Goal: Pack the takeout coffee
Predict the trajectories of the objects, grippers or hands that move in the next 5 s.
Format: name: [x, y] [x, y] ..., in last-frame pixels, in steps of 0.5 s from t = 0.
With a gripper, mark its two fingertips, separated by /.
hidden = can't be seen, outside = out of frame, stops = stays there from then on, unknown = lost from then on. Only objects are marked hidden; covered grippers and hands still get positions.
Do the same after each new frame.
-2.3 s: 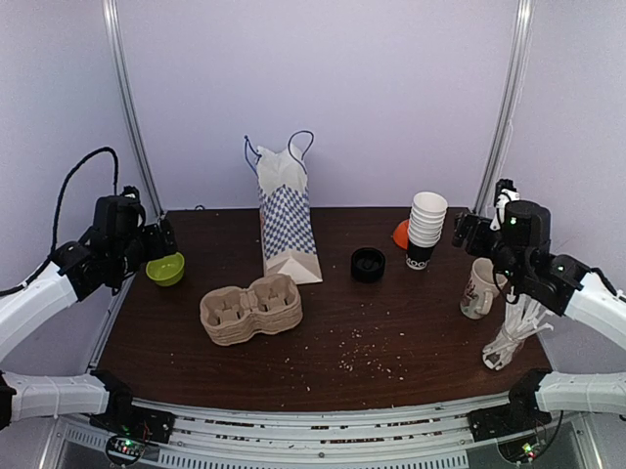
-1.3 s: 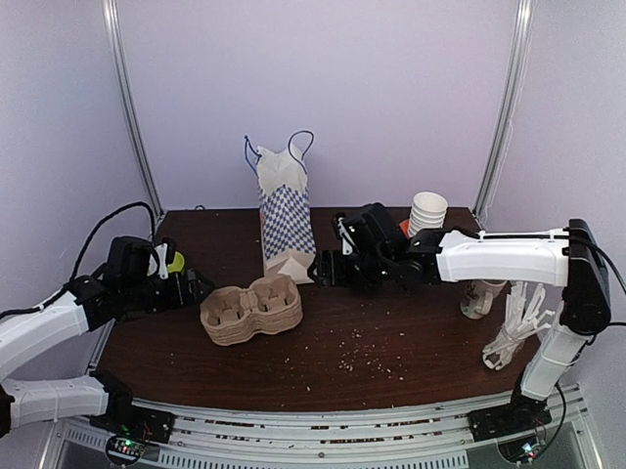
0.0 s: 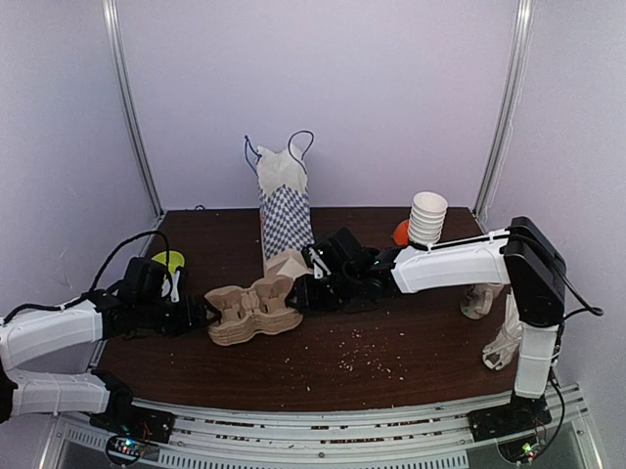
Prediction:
brown pulp cup carrier stack: [253, 310] [239, 318] [227, 323] [225, 323] [225, 323] [215, 320] [188, 315] stops
robot's left gripper: [199, 324]/[221, 316] [189, 313]/[215, 302] [174, 294]/[205, 286] [206, 281]/[238, 288] [286, 340]/[308, 350] [276, 333]/[289, 336] [229, 324]/[241, 324] [226, 322]/[257, 327] [247, 268]/[284, 278] [245, 270]/[281, 282] [245, 272]/[281, 284]
robot's right gripper: [287, 303]/[302, 304] [277, 306]/[289, 306] [250, 302]/[278, 304] [296, 290]/[326, 291] [348, 292]/[376, 296] [362, 286]/[391, 290] [375, 280]/[405, 285] [408, 242]/[437, 249] [414, 204]/[437, 206] [412, 197]/[428, 196] [415, 202]/[427, 201]

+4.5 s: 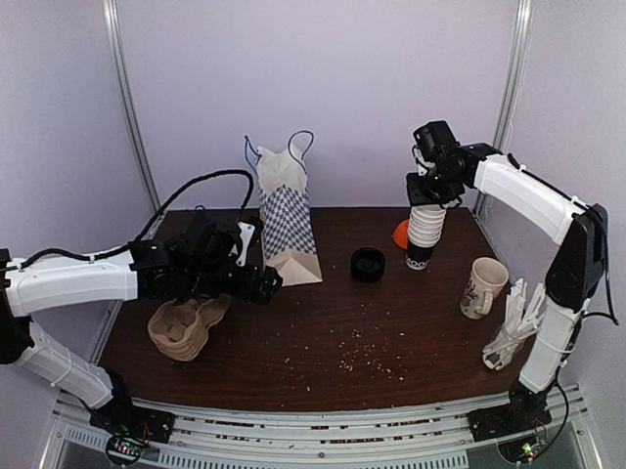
stack of paper cups: [424, 232] [424, 232] [424, 232] [428, 232] [429, 232] [420, 234] [416, 235] [406, 236] [402, 237] stops
white paper cup: [427, 212] [427, 212] [427, 212] [431, 212] [434, 213] [433, 213] [430, 213] [415, 214] [414, 196] [414, 178] [334, 304]
robot's left gripper: [245, 270]/[281, 282] [245, 272]/[281, 284] [245, 274]/[280, 286] [245, 277]/[280, 289] [246, 277]/[280, 289] [246, 278]/[280, 289] [247, 279]/[281, 290] [247, 283]/[280, 293] [245, 286]/[279, 296] [244, 283]/[278, 292] [225, 280]/[259, 281]
robot's right gripper: [412, 197]/[428, 196] [415, 202]/[427, 201] [419, 204]/[428, 204] [422, 204]/[423, 204] [424, 203]/[424, 203] [429, 196]/[429, 196] [429, 191]/[429, 191] [408, 199]/[408, 198] [408, 186]/[408, 186] [411, 154]/[411, 154] [332, 282]/[333, 282]

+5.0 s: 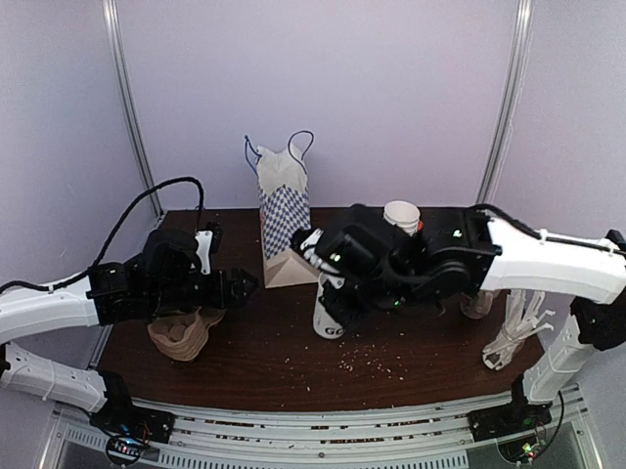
white paper cup: [332, 307] hidden hidden [318, 343] stops
robot's left gripper: [223, 280]/[257, 282] [215, 281]/[248, 281] [217, 283]/[250, 284] [221, 280]/[256, 282] [241, 284]/[274, 290] [252, 286]/[284, 293] [254, 287]/[285, 295] stops
robot's right gripper: [328, 290]/[329, 290] [299, 345]/[299, 344] [287, 359]/[309, 333] [406, 184]/[438, 189] [392, 251]/[417, 255] [373, 267]/[392, 276] [372, 257]/[384, 266] [377, 267]/[391, 277] [381, 261]/[404, 274] [422, 191]/[449, 208] [409, 210]/[433, 225]

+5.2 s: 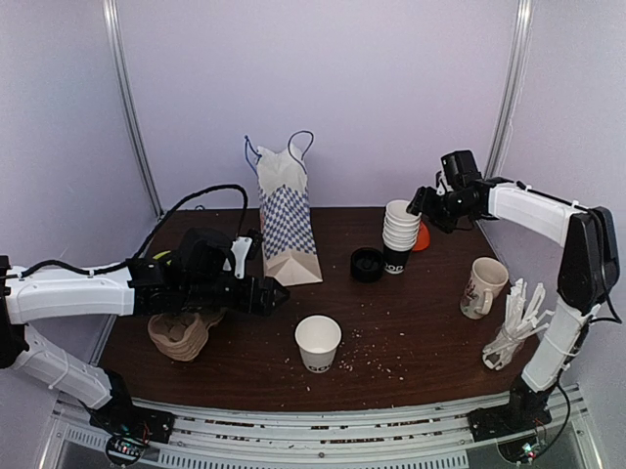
stack of paper cups: [399, 236] [402, 236] [415, 226] [438, 228] [462, 243] [465, 246] stops
robot's left gripper: [257, 288]/[288, 295] [256, 290]/[287, 296] [256, 290]/[287, 297] [258, 290]/[289, 296] [266, 300]/[295, 307] [267, 300]/[296, 307] [264, 299]/[293, 306] [246, 287]/[278, 293] [244, 294]/[275, 300] [246, 300]/[278, 306] [247, 301]/[278, 307]
robot's right gripper: [408, 209]/[429, 222] [411, 227]/[423, 233] [422, 228]/[427, 230] [464, 215]/[470, 217] [474, 234]/[481, 236] [463, 231]/[489, 238] [451, 178]/[487, 188] [371, 240]/[399, 243] [381, 250]/[395, 253] [379, 255]/[387, 256] [384, 258]/[386, 259]

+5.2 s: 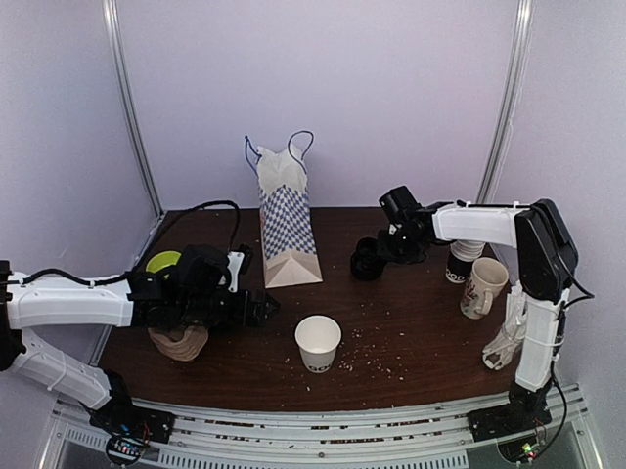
black cup lid: [372, 251] [367, 260] [361, 272] [356, 285] [354, 285] [352, 284] [348, 283] [321, 293] [313, 309] [298, 308] [300, 299]
robot's left gripper: [247, 301]/[278, 307] [250, 299]/[281, 305] [301, 271]/[332, 278] [317, 283]/[345, 282] [332, 290]/[348, 288] [339, 287]/[344, 286] [334, 285]/[339, 285] [301, 288]/[308, 294] [287, 299]/[293, 308] [280, 310]/[283, 318] [300, 306]/[301, 312]
robot's right gripper: [386, 255]/[388, 256] [392, 249]/[394, 249] [377, 272]/[379, 271] [372, 279]/[373, 279] [368, 279]/[370, 279] [368, 276]/[369, 276] [348, 269]/[385, 262] [374, 263]/[410, 261] [376, 284]/[411, 284] [360, 274]/[382, 285] [330, 259]/[345, 279]

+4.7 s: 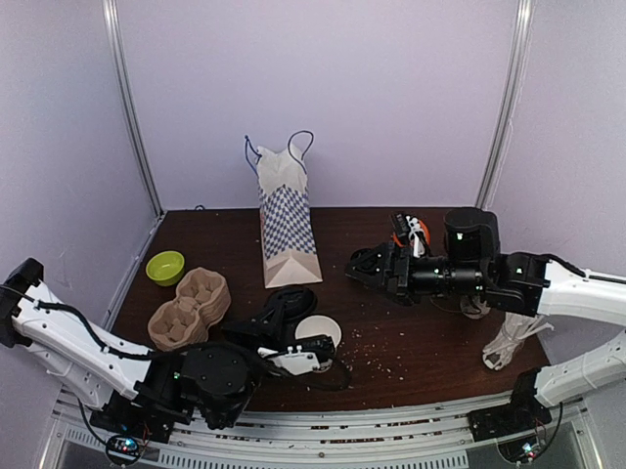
black cup lid: [291, 304] [305, 297] [306, 295] [308, 294] [309, 295] [332, 268] [357, 272] [347, 291] [330, 312] [317, 328] [317, 328]
robot's left gripper: [281, 305]/[285, 313] [299, 302]/[300, 307] [299, 299]/[300, 305] [300, 299]/[301, 305] [300, 297]/[302, 308] [272, 275]/[285, 310] [196, 238]/[251, 273] [246, 213]/[288, 227] [278, 316]/[306, 317] [280, 320]/[307, 315] [283, 327]/[311, 321]
robot's right gripper: [345, 270]/[364, 285] [324, 265]/[339, 286] [314, 277]/[321, 293] [316, 284]/[319, 293] [318, 285]/[320, 293] [345, 256]/[347, 264] [363, 265]/[368, 270] [353, 284]/[358, 287] [327, 326]/[332, 329] [322, 319]/[327, 324] [322, 320]/[328, 325]

